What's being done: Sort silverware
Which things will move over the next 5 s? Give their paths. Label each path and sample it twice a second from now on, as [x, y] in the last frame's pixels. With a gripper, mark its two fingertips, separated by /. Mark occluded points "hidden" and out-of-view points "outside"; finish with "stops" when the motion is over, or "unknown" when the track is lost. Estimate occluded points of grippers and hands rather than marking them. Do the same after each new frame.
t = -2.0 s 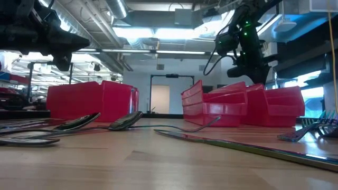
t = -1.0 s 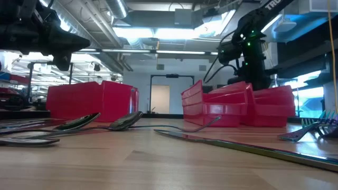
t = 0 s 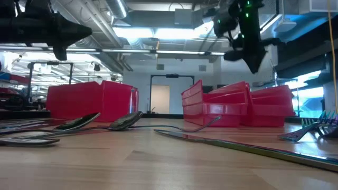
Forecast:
red plastic bin: [90, 102] [90, 102] [90, 102] [90, 102] [90, 102] [90, 102] [90, 102] [90, 102] [91, 102] [89, 100] [93, 86]
robot's left gripper: [92, 34]/[92, 33] [93, 26]/[93, 18] [104, 35]/[103, 37] [100, 50]/[92, 51] [97, 70]/[87, 72] [82, 77]/[67, 76] [86, 87]/[73, 89] [87, 94]/[75, 96] [85, 95]/[83, 95] [83, 95]/[83, 95] [99, 75]/[99, 75]
robot's right gripper: [255, 72]/[256, 71] [249, 47]/[250, 47] [252, 39]/[253, 39] [250, 41]/[251, 41] [221, 37]/[222, 37] [218, 44]/[218, 44] stops

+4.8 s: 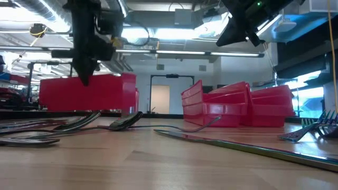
red plastic bin: [88, 93] [101, 74] [110, 70] [119, 67] [133, 75] [135, 85] [140, 92] [142, 93] [148, 98] [140, 100] [133, 103]
robot's left gripper: [87, 85]/[87, 85] [112, 61]/[112, 61] [139, 39]/[139, 39] [140, 52]/[140, 52] [153, 58]/[153, 58] [152, 74]/[152, 74] [159, 74]/[159, 74] [156, 79]/[156, 79] [165, 79]/[165, 79] [163, 80]/[163, 80] [156, 94]/[157, 94]
robot's right gripper: [218, 44]/[218, 44] [218, 32]/[218, 32] [228, 17]/[229, 17] [230, 18]/[230, 18] [232, 20]/[232, 20] [233, 21]/[233, 21] [234, 24]/[234, 24] [235, 26]/[235, 26] [237, 29]/[237, 29] stops

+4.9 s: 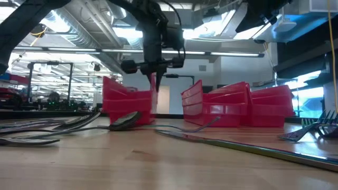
red plastic bin: [130, 103] [144, 104] [144, 104] [145, 104] [145, 104] [145, 104] [146, 104] stops
robot's left gripper: [154, 93]/[155, 93] [166, 93]/[167, 93] [167, 93]/[168, 93] [167, 93]/[168, 93] [167, 93]/[168, 93] [167, 93]/[168, 93] [167, 93]/[168, 93] [168, 93]/[174, 92] [166, 92]/[176, 89] [164, 69]/[172, 64] [151, 65]/[159, 61]

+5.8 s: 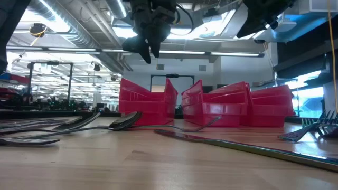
red plastic bin: [148, 104] [148, 104] [148, 104] [148, 104] [148, 104] [149, 104] [153, 105] [157, 105] stops
robot's left gripper: [148, 64]/[155, 59] [147, 65]/[149, 62] [167, 27]/[168, 23] [137, 48]/[139, 45] [116, 78]/[118, 77] [117, 91]/[117, 90] [124, 97]/[125, 96] [133, 93]/[134, 92] [135, 94]/[137, 92] [128, 62]/[128, 62] [98, 31]/[98, 31]
robot's right gripper: [239, 36]/[239, 36] [239, 36]/[239, 36] [236, 32]/[236, 32] [234, 30]/[234, 30] [231, 26]/[231, 26] [230, 26]/[231, 26] [228, 27]/[228, 27] [224, 20]/[224, 20] [218, 2]/[218, 2] outside outside

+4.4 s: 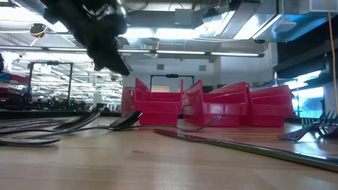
robot's left gripper: [128, 74]/[128, 74] [106, 33]/[106, 33] [69, 34]/[69, 34] [59, 51]/[59, 51] [55, 37]/[55, 37] [58, 40]/[58, 40] [73, 44]/[73, 44] [77, 45]/[77, 45] [81, 48]/[81, 48] [81, 49]/[81, 49] [80, 51]/[80, 51]
robot's right gripper: outside outside outside outside outside outside outside outside/[322, 102] outside/[317, 112] [329, 135]/[318, 126] [332, 143]/[320, 133]

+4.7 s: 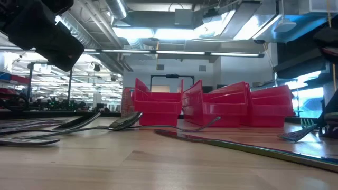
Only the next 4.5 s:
iridescent metal fork: [332, 122] [327, 122] [323, 121] [318, 121] [316, 93] [301, 39] [284, 15] [215, 8] [195, 11] [184, 15]
robot's left gripper: [80, 51]/[80, 51] [80, 51]/[80, 51] [82, 52]/[82, 52] [84, 52]/[84, 52] [84, 52]/[84, 52] [84, 52]/[84, 52] [97, 37]/[97, 37] outside outside outside
robot's right gripper: [332, 142]/[320, 133] [330, 141]/[319, 132] [321, 139]/[321, 139] [320, 128]/[320, 128] [326, 101]/[326, 101] [281, 36]/[281, 36] outside outside outside outside

